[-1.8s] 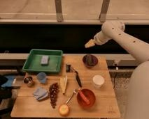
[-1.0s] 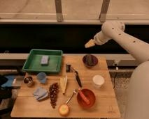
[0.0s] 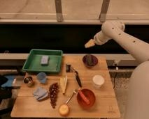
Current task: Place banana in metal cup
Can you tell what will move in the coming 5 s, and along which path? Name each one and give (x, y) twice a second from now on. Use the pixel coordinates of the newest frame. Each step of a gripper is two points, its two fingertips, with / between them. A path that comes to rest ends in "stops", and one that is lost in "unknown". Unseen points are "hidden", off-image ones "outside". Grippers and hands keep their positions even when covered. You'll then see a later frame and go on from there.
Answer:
robot's right gripper: (88, 47)/(100, 44) (82, 49)/(94, 45) (75, 51)/(86, 44) (73, 57)/(84, 48) (75, 63)/(86, 55) (75, 63)/(85, 55) (71, 69)/(81, 60) (65, 76)/(75, 66) (59, 81)/(69, 71) (59, 81)/(69, 71) (59, 84)/(69, 74)

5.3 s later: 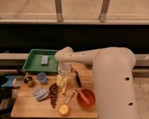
partly peeled banana: (64, 85) (64, 85) (64, 85) (65, 84) (65, 81) (65, 73) (61, 64) (58, 62) (58, 62) (54, 61) (50, 61)
robot's right gripper: (60, 84)/(70, 75) (60, 86)/(70, 77) (63, 86)/(68, 81) (65, 83)/(66, 82) (67, 79)/(67, 79) (67, 71)/(67, 71) (62, 61)/(62, 61) (59, 59)/(60, 58) (60, 59)/(60, 58) (57, 59)/(58, 59) (53, 59)/(54, 58)

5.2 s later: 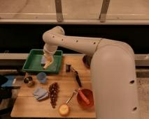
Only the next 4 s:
partly peeled banana: (48, 61) (43, 63) (38, 65) (36, 68) (30, 71) (29, 73) (30, 73) (30, 75) (29, 76)
robot's right gripper: (49, 58)/(50, 58) (39, 61)/(40, 60) (38, 62)/(38, 61) (36, 65)/(37, 64) (29, 68)/(29, 67) (26, 71)/(27, 70) (28, 75)/(31, 67) (28, 76)/(31, 67) (26, 76)/(29, 66)

